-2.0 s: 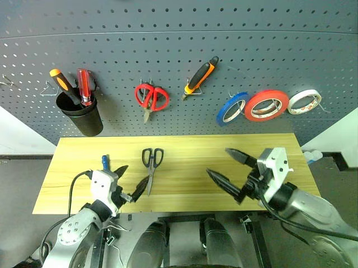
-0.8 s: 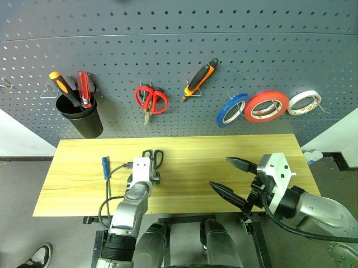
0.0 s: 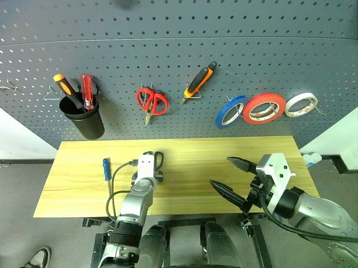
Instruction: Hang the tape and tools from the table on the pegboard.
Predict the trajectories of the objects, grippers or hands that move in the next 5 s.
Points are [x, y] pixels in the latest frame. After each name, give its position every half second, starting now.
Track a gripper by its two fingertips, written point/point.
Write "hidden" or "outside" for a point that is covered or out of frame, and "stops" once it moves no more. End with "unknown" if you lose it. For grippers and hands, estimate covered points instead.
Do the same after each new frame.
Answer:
blue-handled scissors: [152, 170] [152, 170] [149, 167] [155, 166] [160, 163] [172, 152] [179, 153] [181, 147] [156, 121] [143, 113] [144, 115]
left gripper: [139, 173]/[161, 173] [140, 173]/[159, 174] [147, 173]/[152, 174] [152, 173]/[156, 173] [156, 169]/[160, 170] [166, 156]/[170, 158] [171, 157]/[175, 160] [170, 151]/[174, 155] [146, 127]/[151, 131] [136, 120]/[141, 123] [138, 123]/[143, 125]
right gripper: [209, 180]/[227, 157] [209, 179]/[227, 157] [210, 178]/[228, 156] [210, 178]/[228, 155] [210, 177]/[228, 155] [211, 176]/[229, 153] [213, 172]/[232, 150] [218, 170]/[237, 147] [236, 168]/[255, 142] [244, 164]/[263, 136] [244, 162]/[264, 135]

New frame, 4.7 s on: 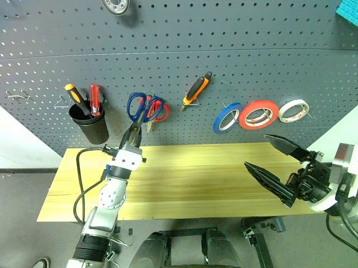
blue-handled scissors: [142, 114] [146, 116] [152, 121] [157, 122] [155, 118] [155, 117] [154, 116] [154, 117] [157, 117] stops
left gripper: [136, 121]/[140, 124] [140, 124]/[145, 126] [146, 128]/[151, 130] [151, 130]/[156, 132] [149, 126]/[154, 128] [150, 125]/[155, 128] [144, 131]/[154, 134] [135, 147]/[151, 152] [114, 156]/[136, 159] [96, 166]/[118, 168] [96, 172]/[116, 174]
right gripper: [244, 162]/[264, 135] [244, 162]/[264, 134] [245, 161]/[265, 134] [245, 162]/[265, 135] [244, 162]/[265, 136] [245, 163]/[265, 137] [247, 163]/[268, 136] [247, 163]/[268, 136] [247, 164]/[268, 136] [247, 166]/[267, 138] [248, 169]/[266, 140]

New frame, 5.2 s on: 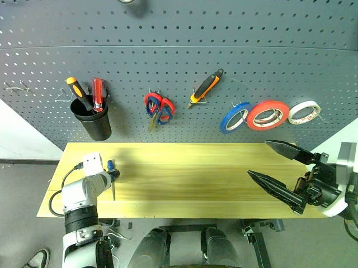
blue-handled scissors: [157, 114] [158, 109] [160, 108] [159, 108] [158, 109] [157, 112] [160, 115] [159, 119] [161, 121] stops
blue-handled screwdriver: [112, 176] [110, 174] [110, 172] [114, 170] [128, 167] [144, 159] [144, 162] [146, 148] [147, 136] [116, 82] [88, 79]
left gripper: [98, 171]/[117, 173] [100, 170]/[118, 171] [103, 172]/[116, 173] [110, 172]/[117, 173] [124, 169]/[129, 170] [142, 161]/[147, 162] [141, 160]/[145, 162] [142, 149]/[147, 152] [141, 134]/[149, 138] [109, 81]/[121, 84] [82, 78]/[94, 81]
right gripper: [248, 171]/[265, 141] [251, 175]/[267, 145] [249, 178]/[266, 148] [249, 178]/[266, 148] [247, 174]/[264, 145] [244, 164]/[263, 138] [246, 159]/[265, 133] [246, 157]/[266, 131] [248, 151]/[268, 125] [247, 147]/[264, 118] [250, 142]/[265, 109]

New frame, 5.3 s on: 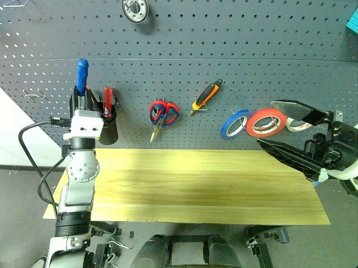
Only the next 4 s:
blue-handled scissors: [162, 119] [157, 118] [154, 117] [156, 117] [156, 121] [152, 125] [146, 129] [145, 131] [149, 130]
blue-handled screwdriver: [81, 85] [90, 90] [90, 105] [86, 121] [91, 125] [91, 130] [86, 135] [85, 137] [91, 135]
left gripper: [76, 85]/[88, 88] [85, 91]/[96, 91] [78, 100]/[96, 99] [56, 103]/[95, 104] [115, 87]/[148, 99] [156, 103]/[180, 120] [163, 152]/[178, 166] [158, 170]/[172, 183] [154, 175]/[169, 187]
right gripper: [257, 139]/[271, 102] [258, 145]/[271, 109] [258, 148]/[271, 113] [259, 147]/[273, 113] [239, 149]/[256, 121] [222, 157]/[242, 138] [214, 175]/[236, 166] [207, 187]/[227, 179] [199, 188]/[217, 178]

